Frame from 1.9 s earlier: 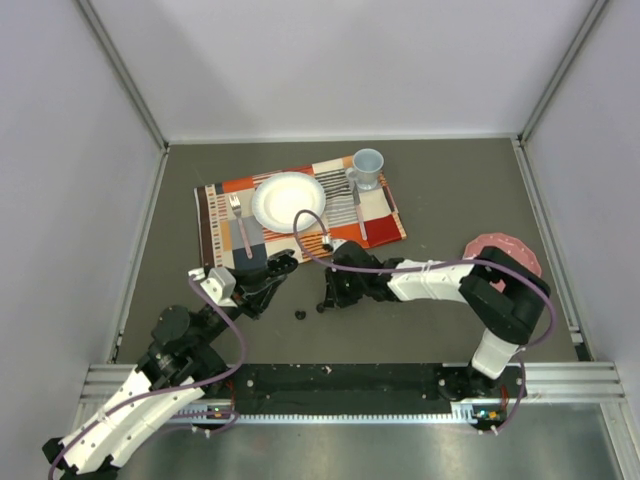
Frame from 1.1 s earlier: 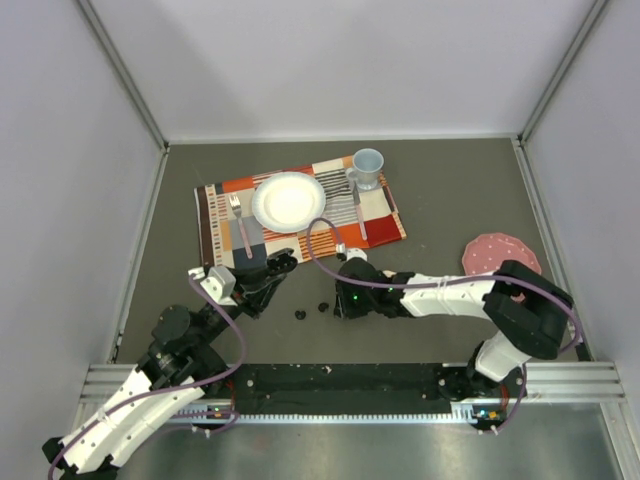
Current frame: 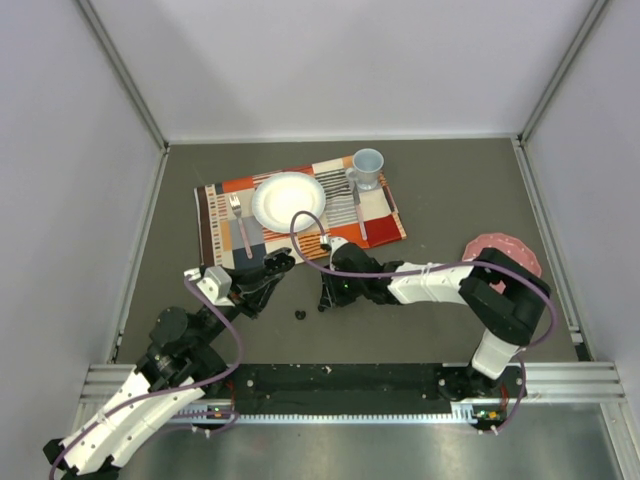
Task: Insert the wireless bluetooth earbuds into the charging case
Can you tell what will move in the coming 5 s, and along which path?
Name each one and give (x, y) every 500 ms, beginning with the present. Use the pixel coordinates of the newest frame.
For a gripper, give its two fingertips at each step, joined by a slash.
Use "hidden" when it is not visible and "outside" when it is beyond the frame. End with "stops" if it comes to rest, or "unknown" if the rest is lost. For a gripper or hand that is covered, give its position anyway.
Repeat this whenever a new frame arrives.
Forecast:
black charging case: (279, 261) (279, 261) (279, 261) (279, 261) (280, 260) (280, 260) (280, 260) (281, 259) (286, 259) (292, 260) (296, 260)
black earbud: (322, 307) (322, 307) (322, 307) (322, 307) (322, 308) (322, 308) (327, 313) (332, 289) (326, 270) (315, 261) (306, 255)
robot's left gripper: (275, 265)/(282, 272) (275, 265)/(282, 272) (276, 265)/(282, 272) (276, 265)/(282, 272) (276, 265)/(283, 272) (276, 265)/(283, 272) (276, 265)/(282, 271) (275, 264)/(282, 271) (287, 264)/(293, 270) (295, 265)/(300, 272) (294, 264)/(300, 271)
robot's right gripper: (322, 301)/(326, 299) (321, 302)/(326, 300) (319, 303)/(327, 300) (322, 303)/(328, 300) (323, 303)/(327, 301) (322, 304)/(326, 302) (327, 306)/(328, 306) (338, 293)/(338, 293) (335, 249)/(335, 249) (316, 246)/(316, 246) (309, 252)/(309, 252)

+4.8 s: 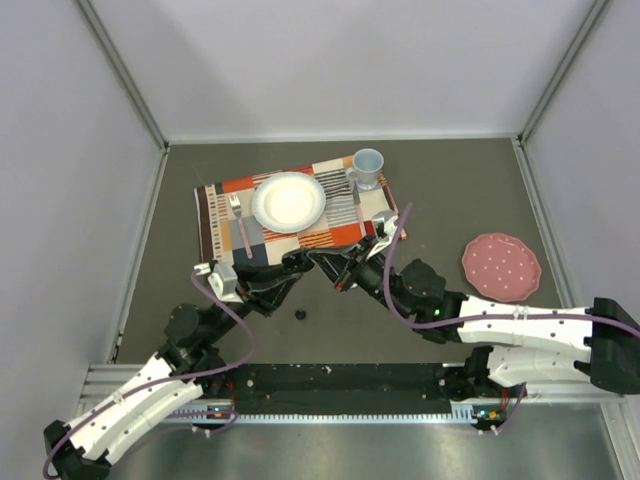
black charging case: (297, 260) (295, 259) (294, 258) (293, 258) (292, 257) (279, 254) (263, 250) stops
black earbud: (307, 255) (304, 256) (303, 256) (302, 257) (301, 259) (288, 255) (271, 251) stops
robot's left gripper: (295, 264)/(300, 272) (294, 264)/(299, 271) (294, 263)/(299, 270) (292, 264)/(297, 271) (290, 262)/(295, 268) (286, 261)/(292, 268) (259, 255)/(266, 259) stops
robot's right gripper: (311, 250)/(311, 250) (307, 252)/(307, 252) (308, 250)/(308, 250) (307, 255)/(309, 254) (312, 257)/(319, 252) (328, 255)/(342, 250) (324, 298)/(336, 297) (303, 322)/(314, 325) (298, 315)/(306, 319) (299, 312)/(303, 314) (296, 307)/(299, 309)

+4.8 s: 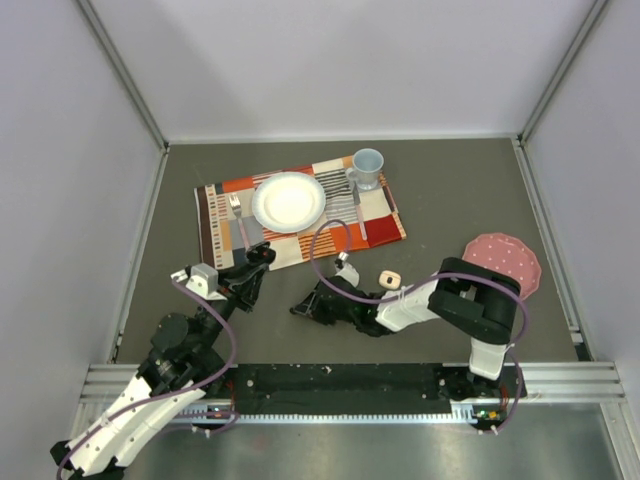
black earbud: (294, 310) (294, 303) (295, 298) (302, 305) (304, 308) (304, 308) (302, 311) (306, 296) (306, 278) (294, 266) (282, 257)
robot's left gripper: (257, 259)/(264, 263) (256, 259)/(264, 263) (258, 259)/(266, 264) (259, 260)/(267, 264) (259, 261)/(266, 265) (258, 261)/(266, 265) (258, 261)/(266, 265) (258, 261)/(265, 265) (270, 263)/(278, 268) (262, 254)/(270, 260) (257, 251)/(266, 257)
robot's right gripper: (296, 307)/(300, 309) (297, 308)/(297, 308) (301, 291)/(301, 291) (319, 294)/(323, 294) (306, 296)/(314, 295) (301, 304)/(308, 303) (297, 311)/(303, 309) (304, 307)/(304, 307) (311, 265)/(311, 265) (291, 252)/(291, 252) (284, 254)/(284, 254)

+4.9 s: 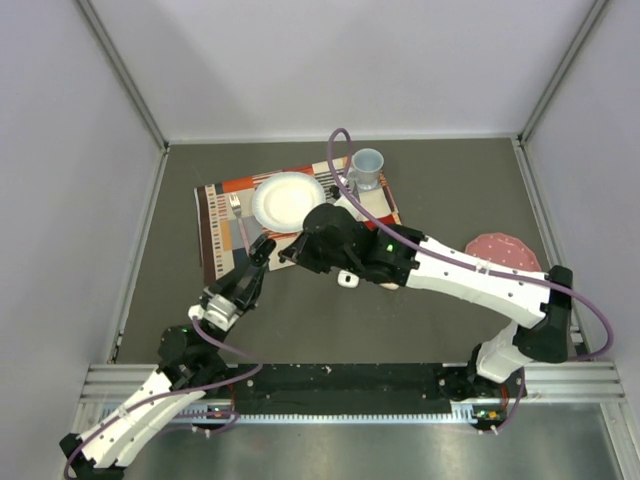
black charging case: (263, 247) (264, 246) (264, 246) (263, 246) (262, 246) (261, 246) (260, 246) (263, 245) (270, 252) (286, 264) (297, 273)
robot's left gripper: (258, 252)/(267, 257) (258, 250)/(267, 255) (260, 249)/(268, 255) (260, 250)/(269, 255) (259, 250)/(268, 255) (259, 249)/(268, 254) (259, 249)/(268, 254) (258, 249)/(267, 254) (264, 255)/(272, 260) (281, 267)/(288, 274) (295, 277)/(300, 285)
robot's right gripper: (285, 254)/(285, 254) (279, 254)/(279, 254) (272, 250)/(272, 250) (266, 250)/(266, 250) (262, 250)/(265, 251) (260, 250)/(265, 252) (255, 248)/(266, 253) (256, 253)/(269, 255) (275, 253)/(294, 250) (291, 240)/(312, 233) (289, 253)/(311, 245)

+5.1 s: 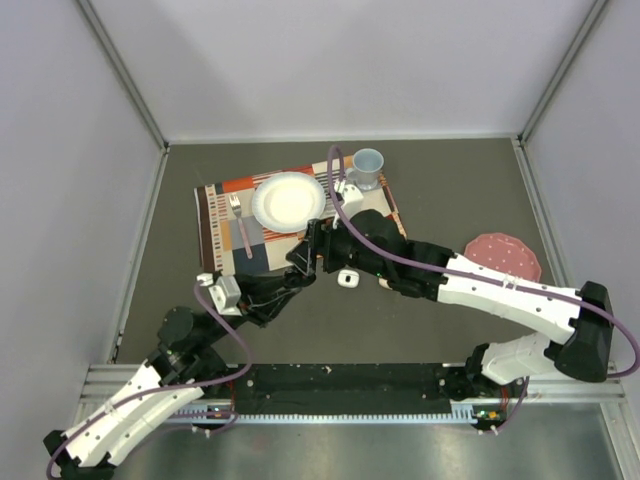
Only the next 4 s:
black charging case: (299, 276) (305, 274) (311, 296) (332, 295) (339, 295) (335, 296) stops
robot's left gripper: (295, 277)/(300, 286) (293, 274)/(298, 282) (305, 296)/(311, 299) (328, 294)/(333, 295) (337, 293)/(342, 293) (330, 294)/(337, 294) (308, 291)/(332, 294) (266, 265)/(298, 267) (242, 263)/(276, 263)
robot's right gripper: (289, 254)/(311, 247) (302, 260)/(327, 255) (351, 247)/(381, 249) (353, 257)/(383, 260) (363, 255)/(392, 259) (363, 255)/(392, 259) (364, 254)/(393, 259) (389, 242)/(422, 250) (418, 239)/(454, 245)

